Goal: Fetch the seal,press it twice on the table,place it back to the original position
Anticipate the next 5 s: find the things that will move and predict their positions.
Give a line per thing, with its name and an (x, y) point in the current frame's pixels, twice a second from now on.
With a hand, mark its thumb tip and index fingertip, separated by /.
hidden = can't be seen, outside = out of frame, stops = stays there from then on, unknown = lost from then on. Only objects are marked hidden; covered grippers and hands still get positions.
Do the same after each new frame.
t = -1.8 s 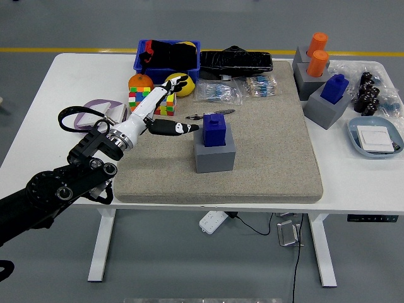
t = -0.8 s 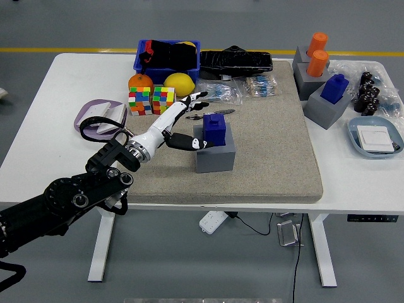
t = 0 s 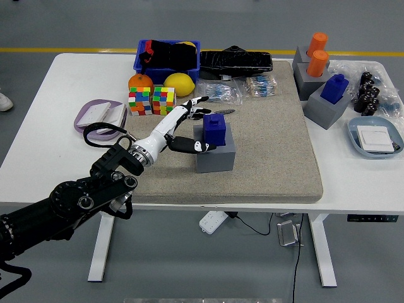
blue square seal: (214, 132) (214, 132) (214, 132) (214, 132) (214, 131) (214, 127) (202, 113) (171, 113) (154, 123) (144, 134) (144, 137)
black and white robot hand: (216, 147)/(208, 98) (218, 145)/(210, 97) (218, 144)/(210, 98) (218, 143)/(210, 99) (218, 139)/(211, 98) (218, 134)/(210, 94) (207, 121)/(198, 80) (177, 120)/(165, 82) (160, 129)/(147, 95) (150, 139)/(136, 107) (150, 142)/(136, 110)

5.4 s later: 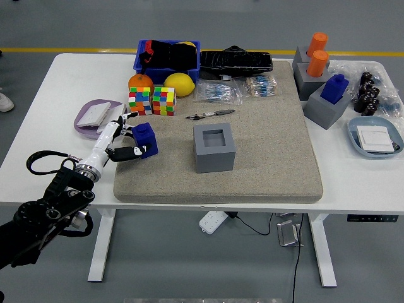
blue square seal: (145, 141) (150, 133) (157, 122) (186, 114) (207, 116) (214, 124) (216, 128) (217, 129) (215, 131) (212, 130) (210, 129)
black and white robot hand: (151, 146)/(138, 114) (155, 139)/(143, 106) (162, 130)/(150, 95) (190, 123)/(182, 85) (211, 125)/(206, 86) (217, 133)/(214, 94) (219, 136)/(218, 97) (219, 137)/(218, 98) (218, 140)/(217, 101) (215, 138)/(214, 100) (213, 138)/(212, 100)

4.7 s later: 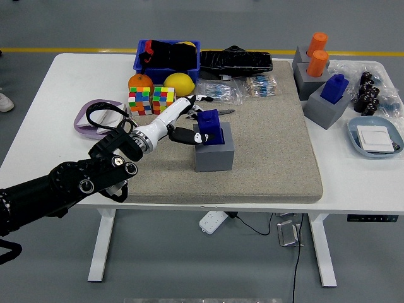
black and white robot hand: (214, 137)/(213, 99) (213, 138)/(212, 100) (212, 138)/(213, 101) (213, 137)/(214, 100) (215, 140)/(218, 102) (217, 140)/(219, 103) (215, 140)/(218, 102) (212, 147)/(214, 108) (211, 130)/(203, 103) (174, 94)/(163, 81) (131, 75)/(116, 66)

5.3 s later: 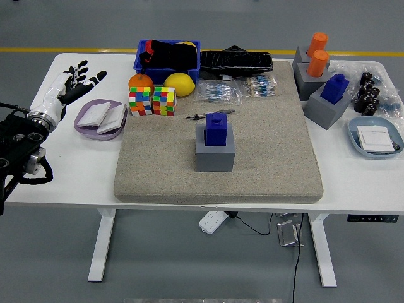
black and white robot hand: (106, 73)/(87, 62) (95, 71)/(75, 60) (84, 66)/(64, 54) (77, 63)/(56, 51) (76, 59)/(55, 47) (77, 56)/(55, 44) (77, 55)/(56, 44) (77, 52)/(56, 41) (74, 51)/(54, 41) (74, 53)/(54, 42) (76, 54)/(56, 43)

